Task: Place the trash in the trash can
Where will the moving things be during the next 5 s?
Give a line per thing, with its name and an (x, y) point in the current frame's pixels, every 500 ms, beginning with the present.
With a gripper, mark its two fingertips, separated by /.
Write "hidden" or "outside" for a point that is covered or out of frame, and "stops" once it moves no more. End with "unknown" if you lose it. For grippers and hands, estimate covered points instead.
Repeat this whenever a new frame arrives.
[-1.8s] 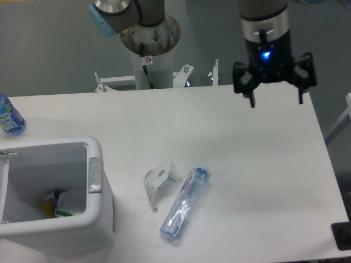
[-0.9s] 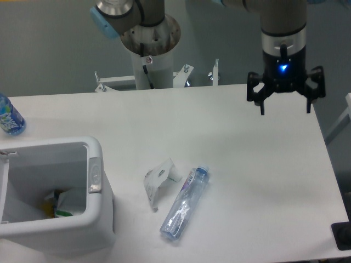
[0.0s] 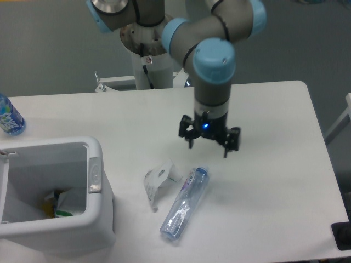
crumpled white wrapper: (161, 182) (161, 182) (161, 182) (162, 185) (164, 177) (166, 163) (151, 165) (93, 174) (57, 186) (60, 196) (61, 203)
gripper: (222, 154)/(191, 145) (193, 169)/(165, 158) (181, 175)/(160, 167) (170, 171)/(170, 171) (170, 160)/(170, 160) (167, 137)/(167, 137) (177, 130)/(177, 130) (93, 139)/(93, 139) (80, 150)/(33, 131) (144, 151)/(97, 143) (244, 163)/(203, 168)

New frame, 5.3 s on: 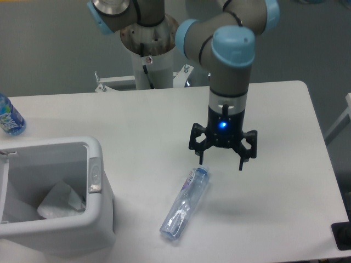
clear plastic bottle: (185, 204) (185, 204) (185, 204) (185, 204) (185, 204) (183, 205) (184, 205) (198, 222) (194, 232) (92, 213) (31, 199)
gripper: (240, 167)/(204, 161) (223, 177)/(193, 166) (212, 183)/(185, 171) (207, 184)/(181, 172) (206, 185)/(182, 174) (203, 185)/(185, 177) (203, 184)/(186, 177) (217, 196)/(197, 189) (218, 216)/(190, 213) (113, 188)/(80, 182) (57, 176)/(29, 167)

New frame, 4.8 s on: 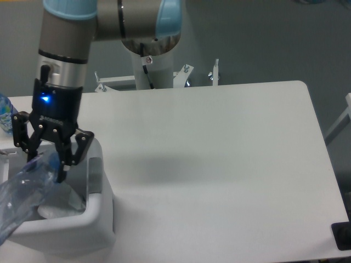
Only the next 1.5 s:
clear plastic bottle: (23, 196) (47, 205) (43, 207) (42, 208)
gripper: (61, 177)/(32, 168) (63, 172)/(20, 157) (100, 174)/(55, 164) (228, 162)/(184, 168)

